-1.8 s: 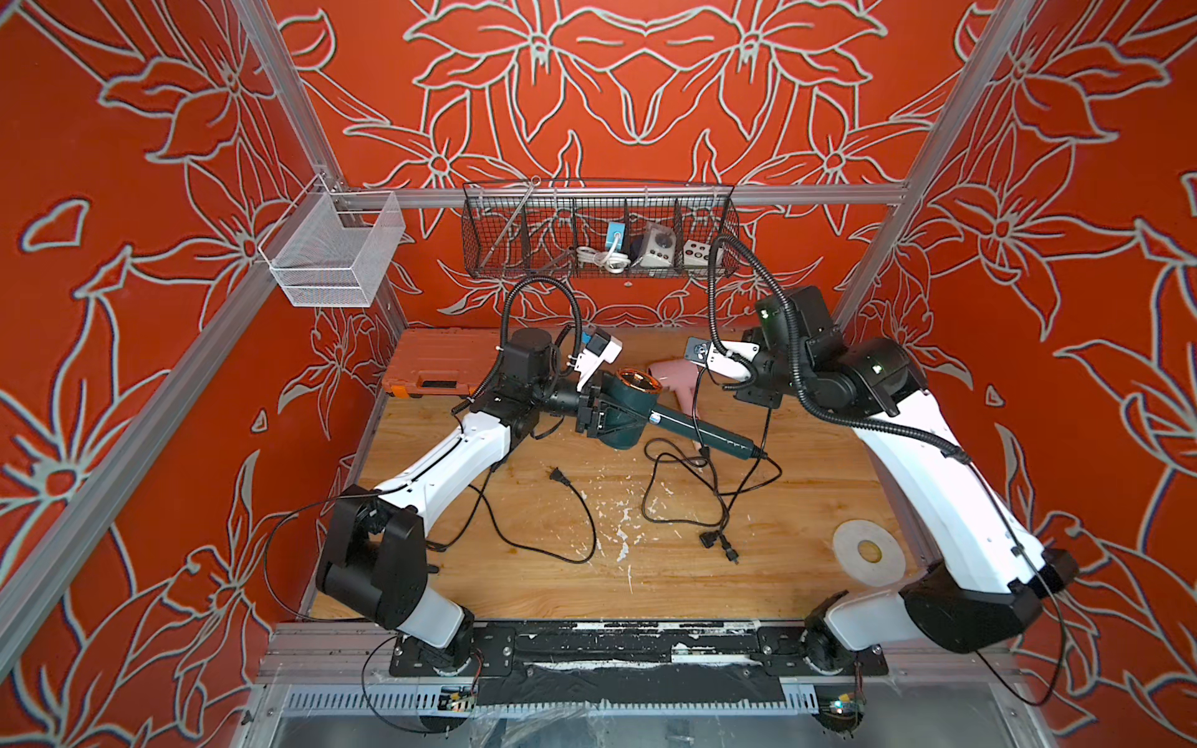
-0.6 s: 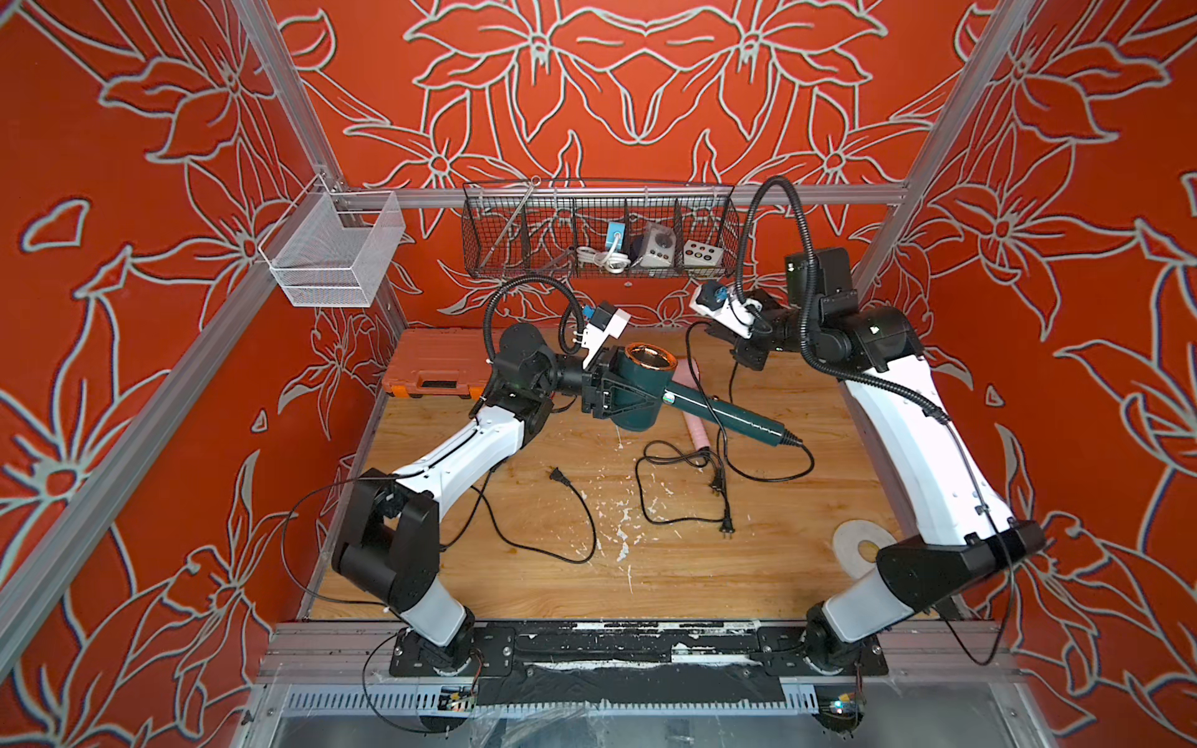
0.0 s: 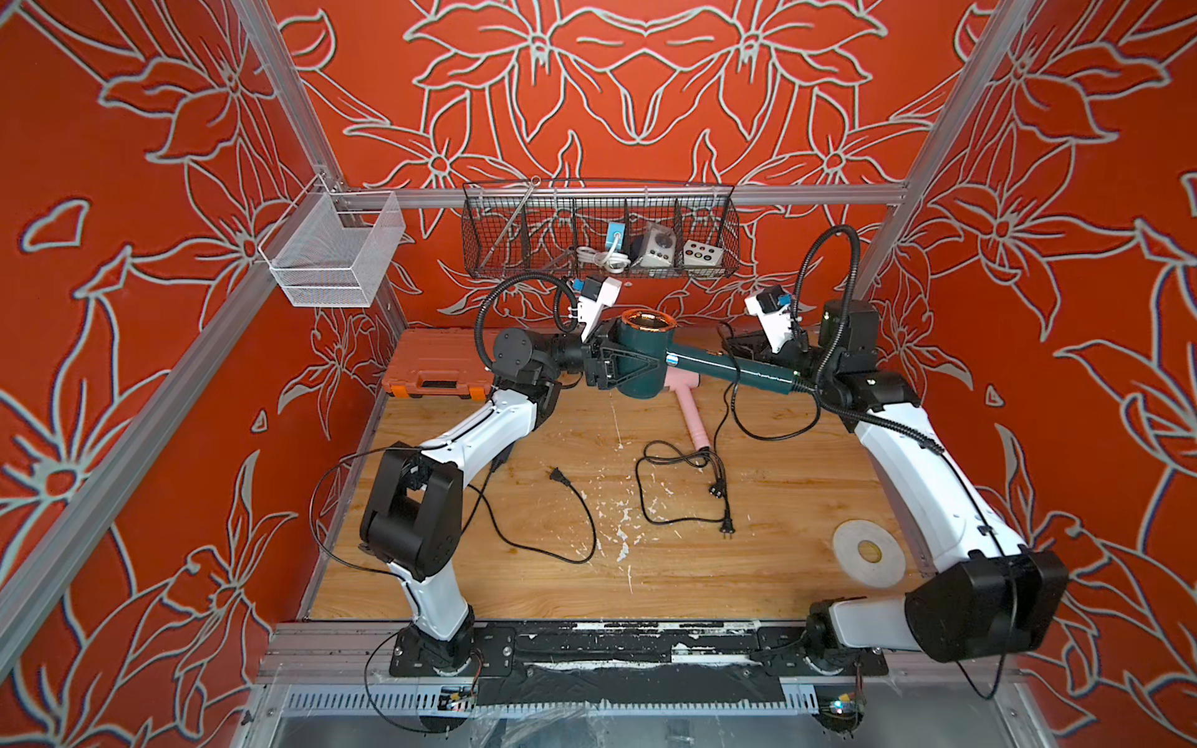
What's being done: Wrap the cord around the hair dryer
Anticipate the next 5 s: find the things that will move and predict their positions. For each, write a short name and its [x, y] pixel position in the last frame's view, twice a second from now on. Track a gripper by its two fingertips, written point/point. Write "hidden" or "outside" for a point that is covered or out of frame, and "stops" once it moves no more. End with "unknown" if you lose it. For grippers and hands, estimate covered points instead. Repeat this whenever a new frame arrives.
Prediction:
dark green hair dryer: [688, 363] [682, 332] [677, 314] [673, 310] [670, 312] [662, 342] [653, 371] [643, 400] [630, 401] [646, 417] [676, 424]
black cord of the green dryer: [756, 400] [741, 381] [732, 364] [719, 359] [705, 367] [692, 413] [697, 412] [701, 412] [707, 408] [717, 413] [725, 424]
robot's left gripper: [665, 340]/[658, 361] [656, 313]/[656, 329] [650, 302]/[655, 315] [648, 297]/[657, 309] [647, 303]/[656, 315] [640, 331]/[653, 345] [629, 360]/[645, 381] [630, 388]/[643, 414] [613, 380]/[630, 409] [624, 381]/[636, 413] [663, 414]/[665, 442]
robot's right gripper: [723, 344]/[725, 342] [721, 359]/[723, 358] [683, 382]/[685, 381] [662, 415]/[664, 413] [647, 439]/[649, 437] [658, 429]/[659, 426] [692, 385]/[693, 382] [702, 363]/[703, 360] [713, 362]/[714, 358] [722, 343]/[723, 339] [689, 349]/[690, 346]

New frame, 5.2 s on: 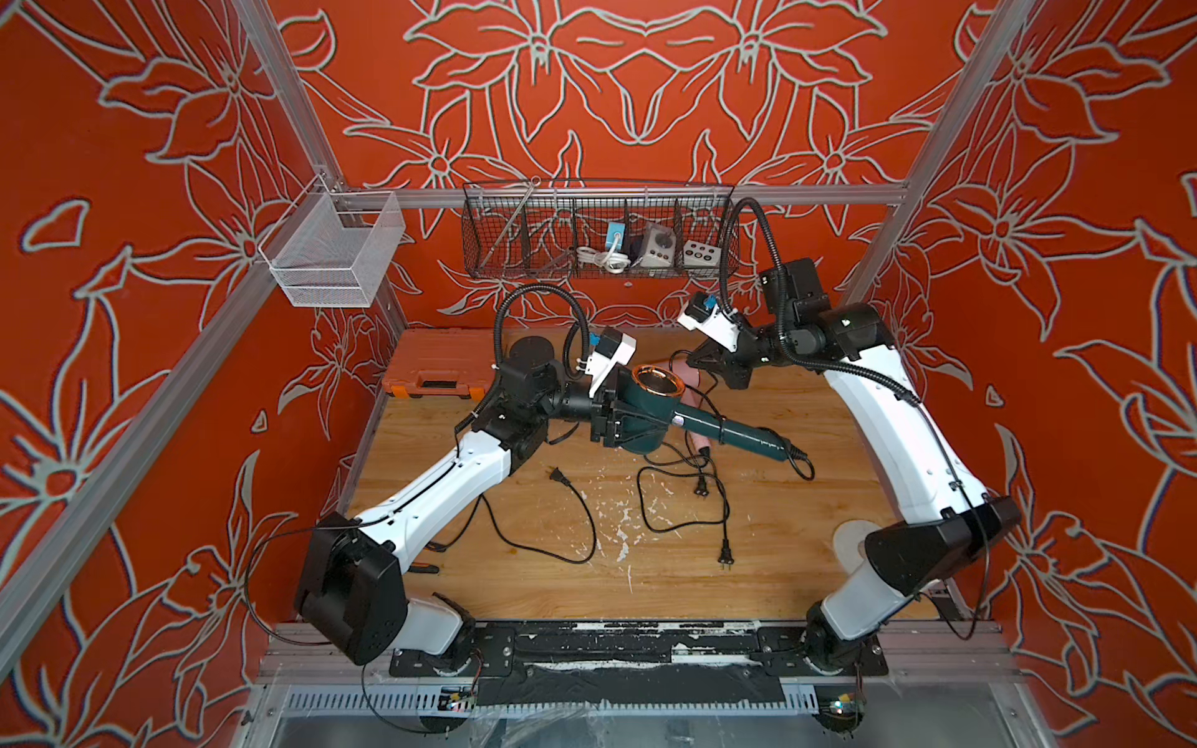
dark green hair dryer: [685, 419] [670, 367] [655, 316] [660, 292] [660, 292] [658, 290] [650, 285] [628, 272] [637, 312] [652, 343] [656, 358]
black cord of the green dryer: [728, 428] [713, 402] [698, 376] [700, 367] [700, 367] [697, 365] [691, 362] [687, 353] [712, 371] [704, 393] [684, 415]
robot's left gripper: [666, 398]/[666, 426] [645, 335]/[646, 357] [631, 301]/[632, 324] [627, 275]/[631, 300] [627, 274]/[632, 298] [626, 274]/[632, 297] [623, 273]/[631, 295] [600, 256]/[612, 273] [619, 303]/[633, 317] [637, 334]/[652, 346] [648, 338]/[665, 350]
robot's right gripper: [689, 362]/[690, 359] [697, 354]/[710, 333] [729, 360]/[753, 342] [705, 409]/[729, 391] [671, 467]/[694, 447] [644, 461]/[660, 449] [652, 443]/[653, 442] [675, 431]/[677, 429] [702, 411]/[703, 408] [686, 411]/[686, 408] [633, 435]/[633, 431]

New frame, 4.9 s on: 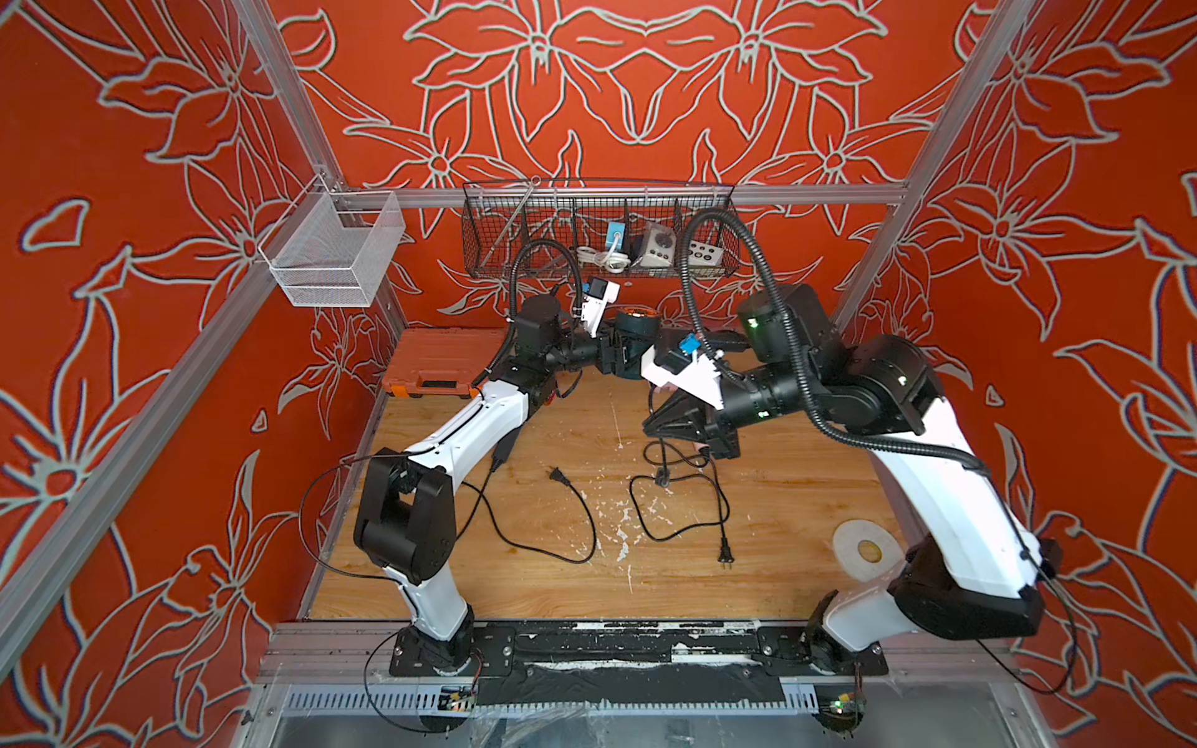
dark green hair dryer: [656, 344] [656, 413] [655, 456] [673, 474] [681, 456] [668, 398] [651, 347] [644, 332] [637, 359] [647, 401] [661, 444]
black cord of the green dryer: [683, 411] [688, 428] [726, 447] [735, 462] [746, 460] [730, 414] [710, 381] [683, 393] [686, 411] [697, 428] [708, 443]
robot's left gripper: [642, 332]/[658, 343] [646, 400]/[664, 413] [634, 435]/[649, 457] [654, 468]/[661, 493] [657, 434]/[657, 462] [640, 375]/[642, 397] [621, 336]/[630, 342] [617, 317]/[635, 322] [614, 344]/[637, 354] [639, 405]/[659, 426] [643, 448]/[655, 478]
robot's right gripper: [648, 432]/[648, 428] [656, 408]/[656, 404] [720, 358]/[722, 355] [706, 343]/[708, 340] [711, 380]/[713, 378] [706, 387]/[708, 386] [704, 399]/[705, 399] [665, 444]/[667, 443] [681, 431]/[682, 428] [701, 392]/[703, 389] [709, 371]/[710, 368]

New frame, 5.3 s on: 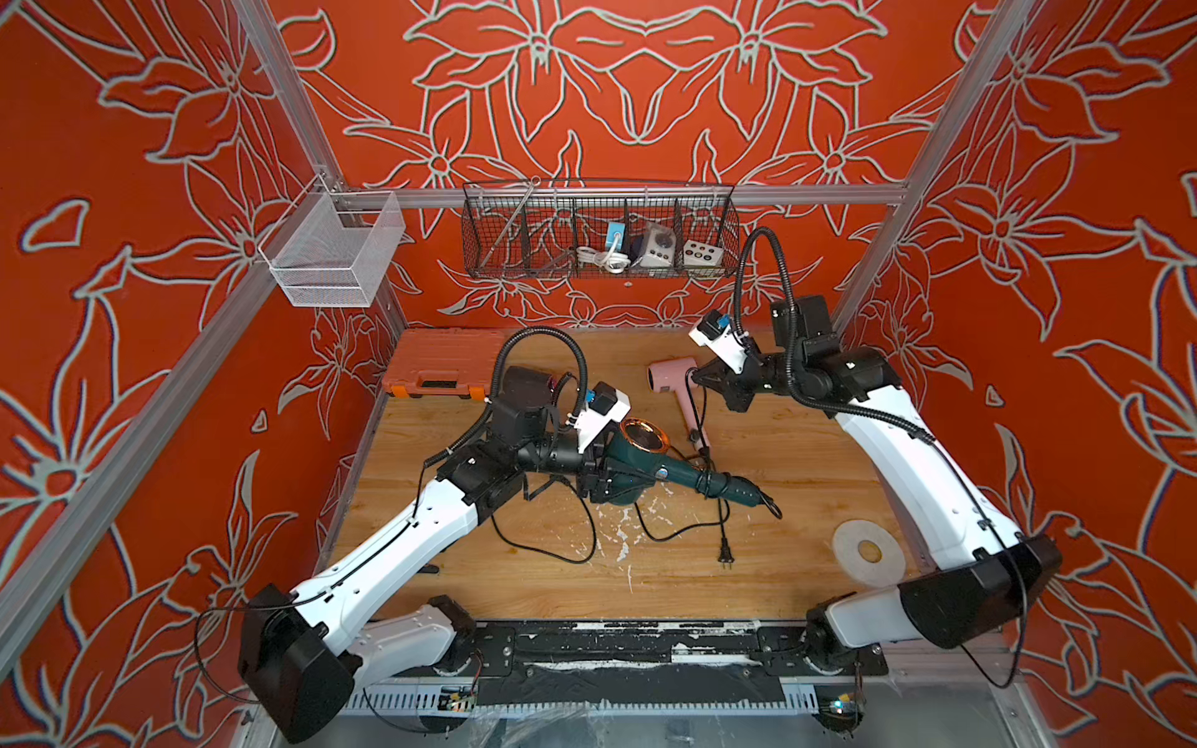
dark green hair dryer: [670, 469] [661, 409] [658, 352] [651, 322] [645, 294] [643, 290] [643, 287] stops
black cord of the green dryer: [714, 453] [706, 417] [688, 383] [689, 362] [689, 325] [686, 305] [689, 301] [693, 297] [693, 299] [690, 305] [688, 310]
robot's left gripper: [645, 447]/[653, 481] [630, 385]/[636, 414] [625, 335]/[636, 355] [619, 309]/[632, 324] [610, 278]/[622, 297] [609, 274]/[621, 293] [608, 267]/[619, 286] stops
robot's right gripper: [695, 377]/[697, 375] [673, 378]/[674, 376] [670, 395]/[671, 394] [672, 414]/[674, 412] [670, 427]/[676, 421] [671, 405]/[683, 394] [669, 380]/[674, 376] [635, 386]/[645, 374] [637, 396]/[642, 389] [643, 399]/[647, 394] [651, 409]/[653, 406]

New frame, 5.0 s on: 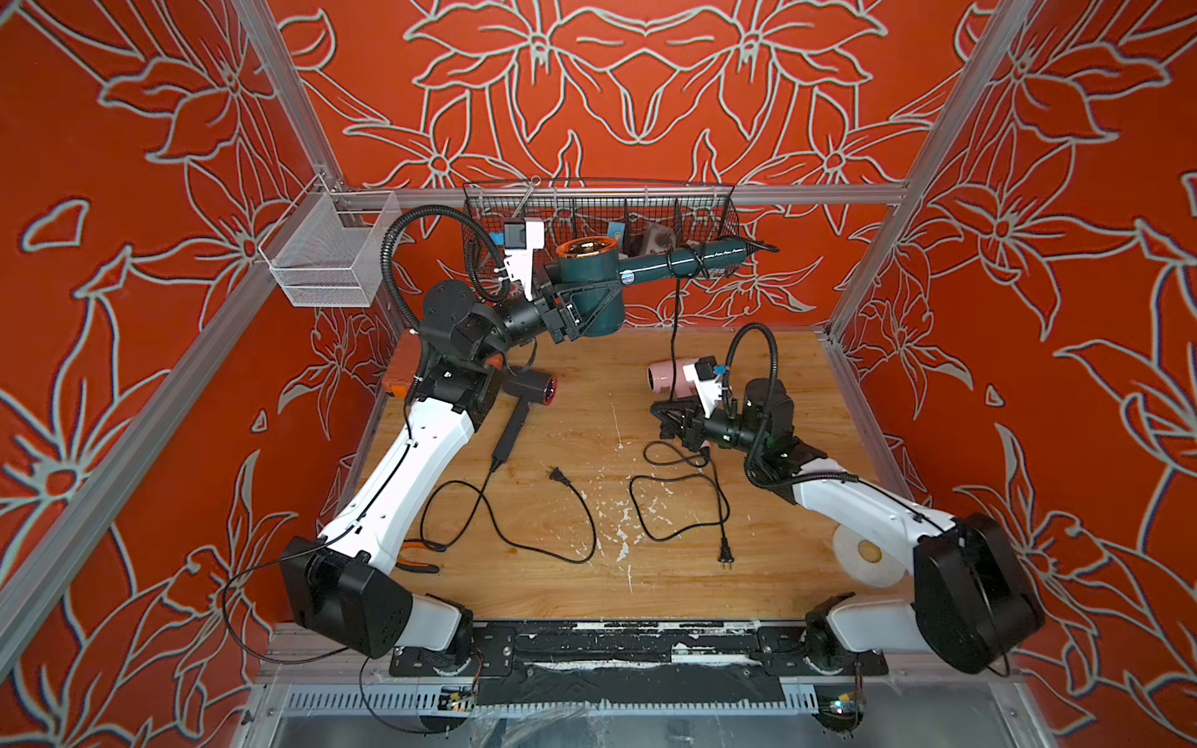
dark green hair dryer: [638, 280] [634, 313] [637, 363] [659, 433] [675, 458] [671, 420] [668, 382] [664, 358] [657, 389] [651, 420] [654, 457]
black cord of the green dryer: [688, 310] [678, 338] [673, 377] [689, 425] [707, 451] [706, 423] [706, 395] [705, 378] [702, 407] [699, 436] [698, 465]
robot's left gripper: [602, 266]/[616, 282] [594, 278]/[616, 291] [618, 349]/[640, 362] [641, 421]/[656, 439] [644, 439]/[647, 468] [652, 386]/[653, 408] [642, 349]/[650, 362] [633, 343]/[649, 352] [630, 359]/[651, 370] [628, 404]/[650, 422] [627, 437]/[645, 457]
robot's right gripper: [651, 409]/[653, 406] [646, 456]/[649, 452] [669, 438]/[672, 432] [701, 389]/[704, 383] [704, 388]/[706, 384] [695, 387]/[697, 385] [694, 397]/[696, 395] [668, 436]/[670, 434] [673, 450]/[676, 447] [694, 438]/[698, 433] [679, 433]/[681, 429]

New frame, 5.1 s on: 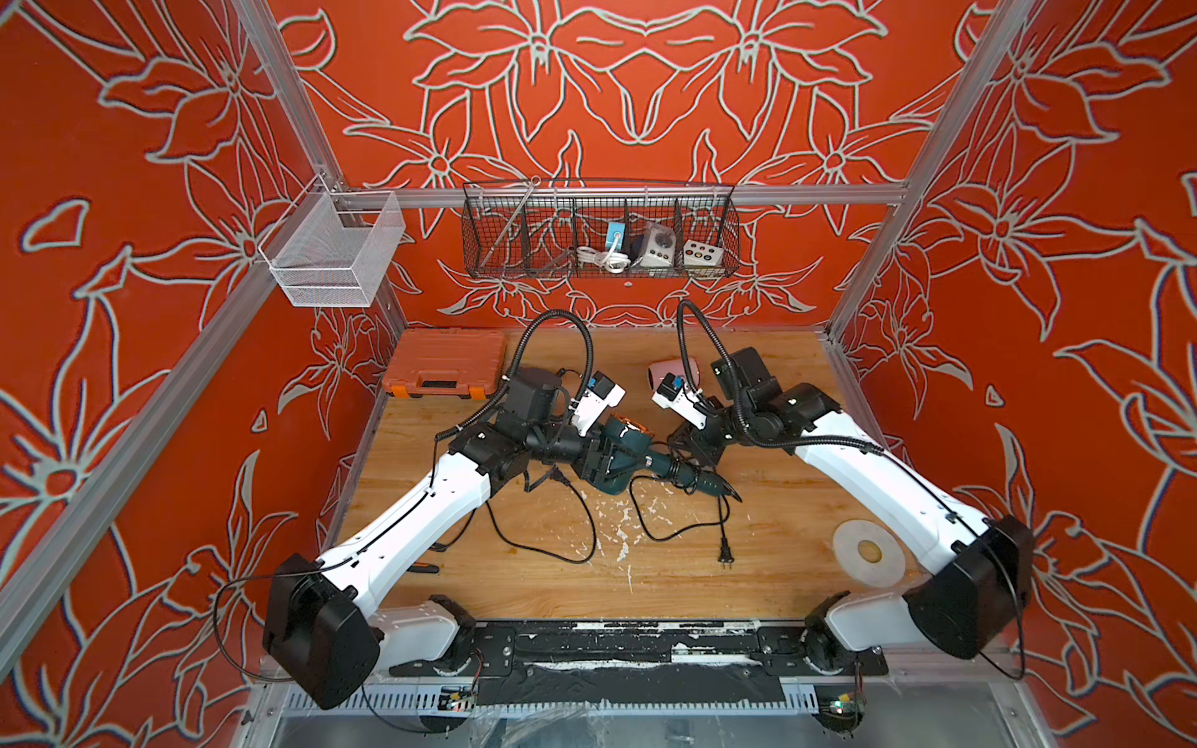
dark green hair dryer: [655, 464] [655, 479] [662, 482] [666, 488] stops
black cord of the green dryer: [698, 471] [698, 492] [700, 492] [703, 498] stops
robot's left gripper: [626, 444]/[644, 463] [627, 462]/[643, 476] [635, 463]/[649, 478] [639, 466]/[652, 479] stops
robot's right gripper: [673, 441]/[675, 437] [666, 459]/[670, 453] [662, 466]/[673, 447] [664, 476]/[677, 452] [663, 480]/[682, 445] [670, 482]/[694, 445] [680, 473]/[709, 439] [693, 460]/[726, 429] [702, 445]/[741, 418] [706, 431]/[745, 406] [698, 491]/[727, 466]

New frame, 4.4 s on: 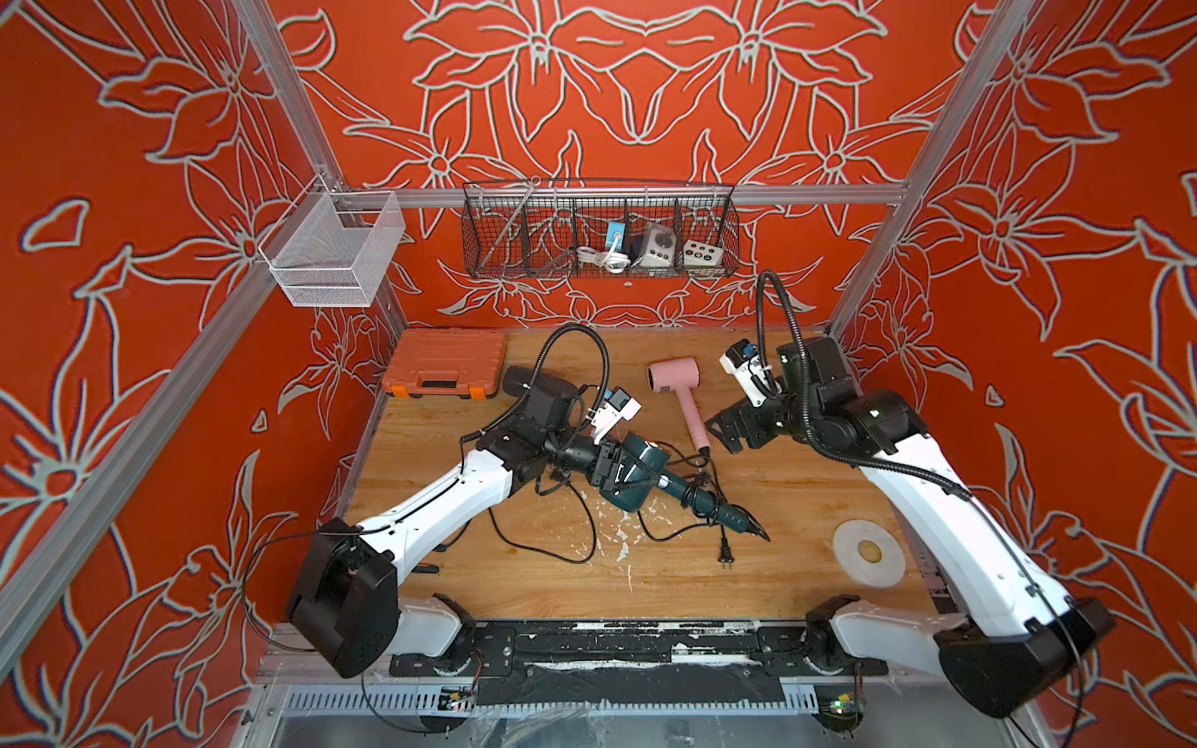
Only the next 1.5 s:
robot's right gripper: [708, 425]/[749, 400] [702, 483]/[731, 459] [684, 505]/[710, 476] [671, 516]/[694, 485]

